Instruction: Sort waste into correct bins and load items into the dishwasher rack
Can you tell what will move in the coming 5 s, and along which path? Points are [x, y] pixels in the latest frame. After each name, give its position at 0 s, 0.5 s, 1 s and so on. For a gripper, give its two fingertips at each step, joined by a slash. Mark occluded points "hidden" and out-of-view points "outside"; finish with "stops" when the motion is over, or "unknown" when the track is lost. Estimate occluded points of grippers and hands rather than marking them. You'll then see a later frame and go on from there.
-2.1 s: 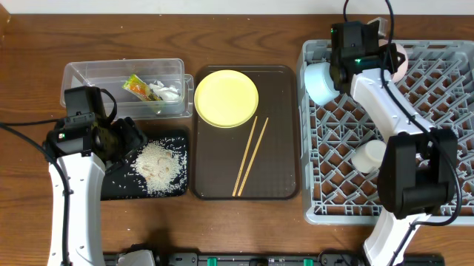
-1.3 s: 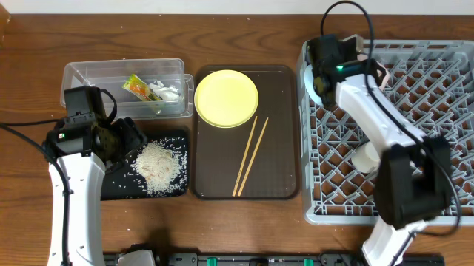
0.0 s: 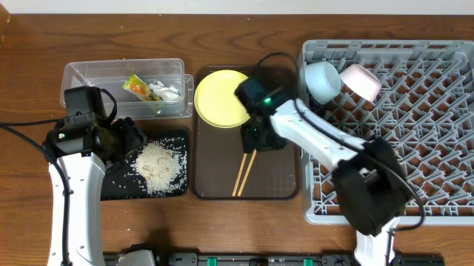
wooden chopstick: [253, 157] [253, 157] [258, 156] [290, 141] [312, 140] hidden hidden hidden hidden hidden hidden
wooden chopstick: [245, 156] [245, 156] [245, 156] [245, 156] [245, 156] [245, 156] [245, 156] [247, 156] [261, 150] [296, 125] [316, 150]
robot's right gripper: [248, 149]/[266, 148] [250, 157]/[265, 156] [260, 157]/[260, 157] [287, 129]/[287, 129] [319, 131]/[323, 131] [295, 109]/[314, 107] [239, 137]/[258, 131] [243, 156]/[251, 154] [257, 155]/[257, 155] [300, 121]/[300, 121] [316, 137]/[322, 136]

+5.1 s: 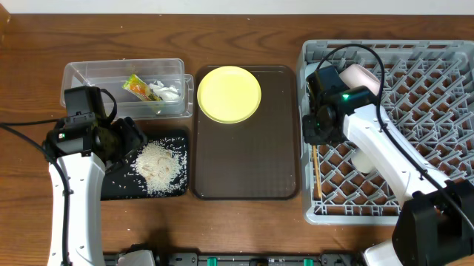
wooden chopstick: [315, 157] [318, 160] [320, 162] stops
yellow plate: [229, 95] [229, 95] [229, 95] [238, 95] [282, 95] [327, 95] [355, 116] [351, 131] stops
robot's left gripper: [120, 151]/[144, 133] [120, 151]/[144, 133] [120, 151]/[144, 133] [120, 151]/[144, 133] [120, 151]/[144, 133] [120, 151]/[144, 133] [120, 151]/[144, 133] [120, 151]/[144, 133] [127, 144]/[151, 128] [152, 154]/[180, 148] [141, 160]/[172, 158]
robot's right gripper: [314, 136]/[322, 136] [284, 74]/[303, 72] [247, 95]/[264, 92] [258, 110]/[261, 110] [275, 105]/[275, 105] [358, 81]/[358, 81] [400, 96]/[400, 96] [370, 111]/[382, 107] [366, 89]/[402, 90] [379, 109]/[420, 116] [377, 125]/[422, 129]

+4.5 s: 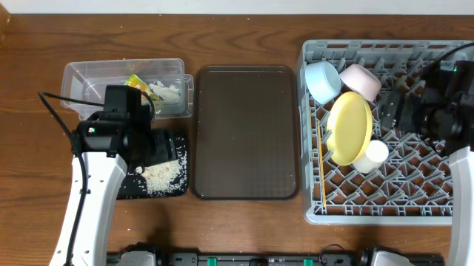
robot's left gripper: [152, 154]/[180, 148] [141, 160]/[172, 158] [136, 165]/[169, 165] [136, 165]/[169, 165] [136, 165]/[168, 165] [136, 166]/[169, 165] [136, 166]/[169, 165] [136, 166]/[169, 165] [136, 167]/[169, 167] [142, 157]/[173, 159] [144, 151]/[175, 154]
robot's right gripper: [379, 109]/[420, 116] [377, 125]/[422, 129] [364, 171]/[406, 176] [362, 184]/[404, 190] [369, 167]/[415, 169] [355, 146]/[402, 139] [346, 153]/[388, 147] stops

